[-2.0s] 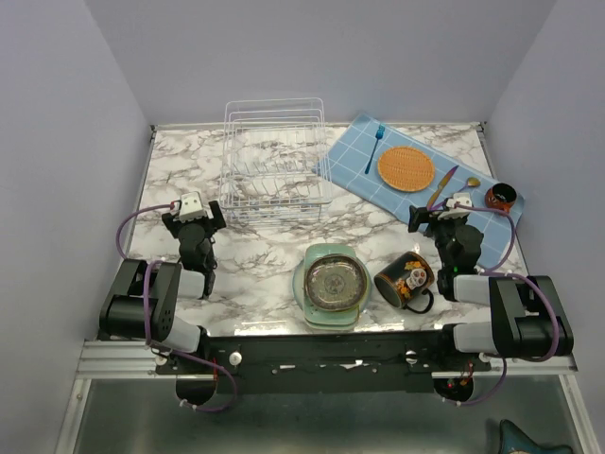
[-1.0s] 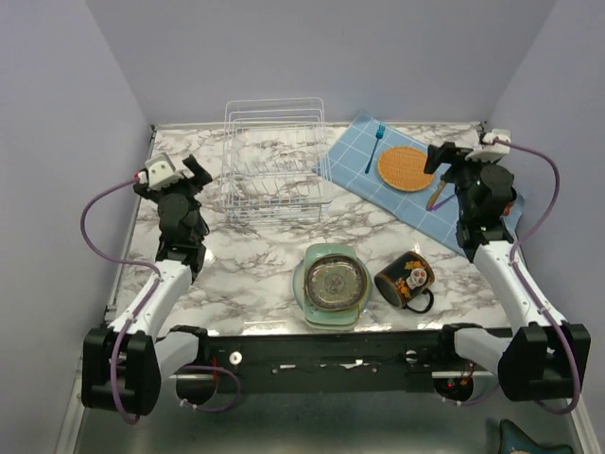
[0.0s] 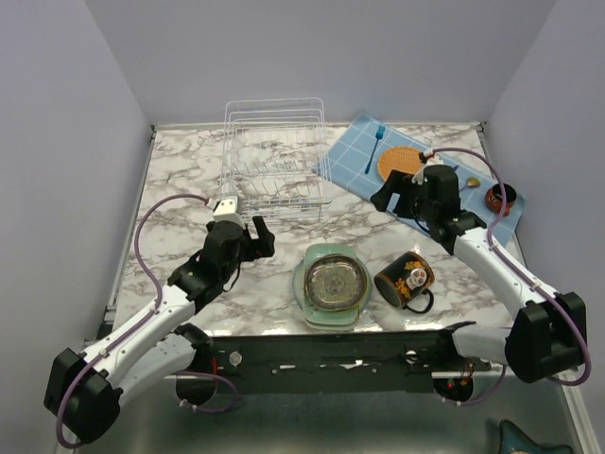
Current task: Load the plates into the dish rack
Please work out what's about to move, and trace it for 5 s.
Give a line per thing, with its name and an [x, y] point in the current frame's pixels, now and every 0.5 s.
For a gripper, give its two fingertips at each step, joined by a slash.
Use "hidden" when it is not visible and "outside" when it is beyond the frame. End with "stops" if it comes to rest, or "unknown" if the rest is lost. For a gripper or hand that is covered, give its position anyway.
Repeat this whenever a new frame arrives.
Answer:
robot's left gripper: [243, 237]/[272, 235] [254, 224]/[284, 225] [257, 223]/[287, 224] [263, 211]/[293, 213] [267, 211]/[297, 215] [267, 212]/[297, 216] [266, 214]/[296, 217] [266, 216]/[296, 218] [266, 216]/[296, 218] [264, 217]/[294, 219] [272, 221]/[301, 225]
robot's right gripper: [373, 198]/[398, 203] [347, 225]/[370, 221] [360, 250]/[377, 246] [358, 251]/[375, 247] [351, 260]/[367, 255] [353, 269]/[364, 264] [357, 269]/[362, 267] [360, 266]/[360, 266] [361, 262]/[361, 262] [360, 253]/[360, 253] [360, 250]/[360, 250]

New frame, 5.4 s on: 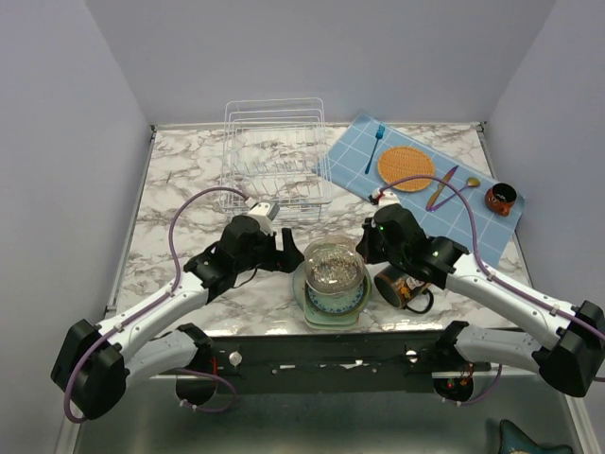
smoky brown glass plate: [334, 265] [335, 266] [336, 267] [336, 268] [336, 275] [340, 273] [345, 262] [348, 261] [347, 253] [328, 237] [275, 181]
robot's left gripper: [280, 252]/[303, 257] [300, 251]/[314, 256] [311, 258]/[312, 258] [311, 259]/[311, 259] [312, 258]/[312, 258] [317, 254]/[317, 254] [323, 242]/[323, 242] [324, 246]/[324, 246] [318, 241]/[318, 241] [309, 220]/[309, 220] [249, 150]/[249, 150]
robot's right gripper: [358, 248]/[358, 248] [357, 247]/[357, 247] [360, 249]/[360, 249] [360, 252]/[360, 252] [354, 253]/[360, 252] [341, 253]/[369, 248] [357, 228]/[387, 225] [355, 221]/[385, 215] [357, 220]/[387, 213] [385, 194]/[418, 191] [383, 205]/[417, 203]

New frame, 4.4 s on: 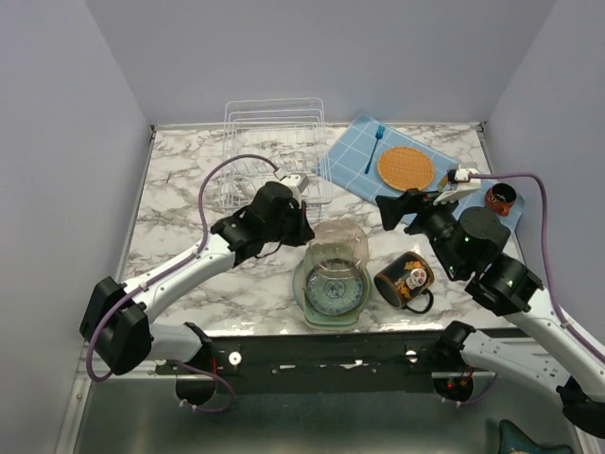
smoky brown glass plate: [338, 248] [285, 192] hidden hidden hidden hidden hidden [228, 157] [231, 157] [237, 157] [241, 161]
robot's left gripper: [314, 234]/[314, 234] [261, 156]/[261, 156] [210, 144]/[210, 144] [194, 145]/[194, 145] [204, 136]/[204, 136] [207, 141]/[207, 141] [213, 140]/[213, 140] [219, 140]/[219, 140] [222, 141]/[222, 141] [232, 130]/[232, 130] [237, 145]/[237, 145]
robot's right gripper: [379, 196]/[412, 192] [385, 202]/[419, 200] [379, 211]/[412, 210] [380, 216]/[414, 214] [380, 222]/[413, 221] [380, 223]/[413, 223] [380, 226]/[413, 225] [381, 229]/[414, 228] stops

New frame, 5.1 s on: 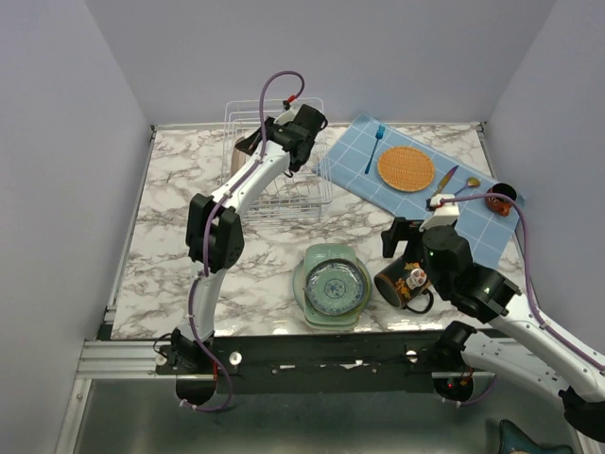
smoky brown glass plate: [241, 163] [236, 165] [232, 167] [232, 167] [232, 169] [237, 174] stops
robot's left gripper: [236, 147]/[236, 147] [223, 150]/[223, 150] [222, 151]/[222, 151] [221, 151]/[221, 151] [221, 153]/[221, 153] [226, 160]/[226, 160] [225, 160]/[227, 161] [223, 154]/[227, 157] [217, 141]/[222, 143] [220, 144]/[225, 146] [212, 150]/[246, 153]
robot's right gripper: [384, 232]/[417, 231] [383, 232]/[416, 232] [382, 233]/[415, 232] [382, 233]/[415, 232] [382, 233]/[415, 233] [381, 234]/[415, 233] [381, 234]/[414, 233] [380, 234]/[414, 233] [380, 234]/[414, 233] [378, 236]/[411, 235] [362, 252]/[388, 245]

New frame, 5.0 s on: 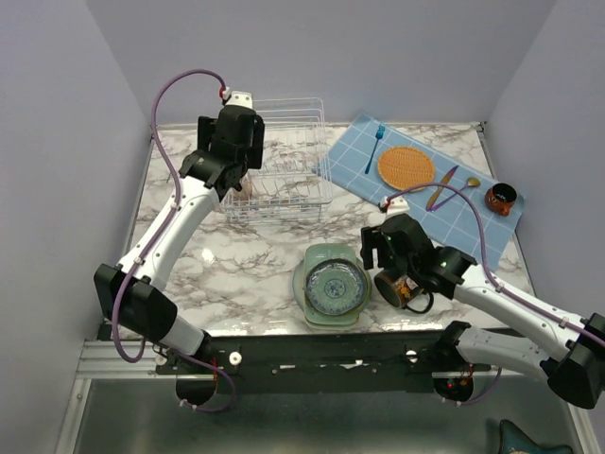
clear glass plate: [336, 286] [336, 286] [336, 286] [336, 286] [340, 275] [335, 247] [332, 228] [332, 217] [329, 217] [323, 215] [324, 216]
robot's left gripper: [212, 150]/[246, 153] [230, 181]/[263, 184] [235, 188]/[266, 189] [236, 187]/[267, 189] [243, 189]/[273, 192] [267, 194]/[292, 197] [280, 212]/[301, 215] [292, 213]/[309, 215] [301, 215]/[311, 216] [306, 214]/[311, 215] [308, 215]/[309, 216]
robot's right gripper: [362, 252]/[388, 246] [355, 263]/[372, 256] [353, 270]/[362, 266] [357, 269]/[359, 269] [364, 259]/[364, 259] [359, 234]/[359, 234] [361, 215]/[361, 215] [359, 211]/[359, 211] [356, 216]/[356, 216] [351, 211]/[351, 211] [343, 211]/[366, 209]

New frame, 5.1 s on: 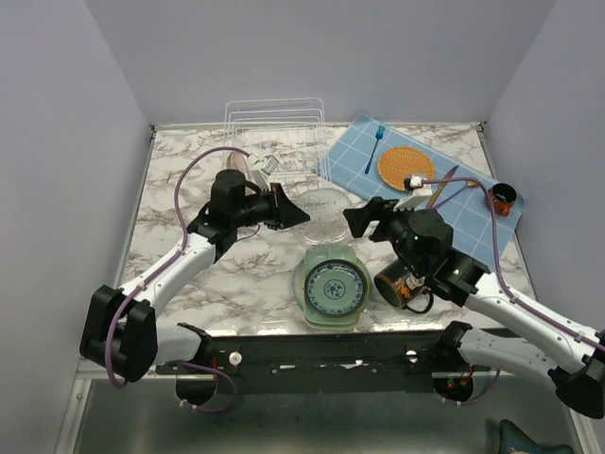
clear glass plate: [324, 216] [291, 144] hidden hidden hidden hidden hidden [247, 171] [250, 174] stops
robot's left gripper: [308, 215]/[309, 215] [270, 142]/[272, 142] [226, 136]/[228, 136] [226, 143]/[227, 144] [234, 150]/[235, 150] [237, 158]/[239, 158] [235, 159]/[237, 159] [240, 171]/[242, 171] [240, 173]/[241, 173] [237, 173]/[245, 172] [236, 162]/[247, 162]
robot's right gripper: [346, 209]/[371, 208] [371, 204]/[399, 205] [373, 215]/[402, 217] [375, 219]/[403, 222] stops

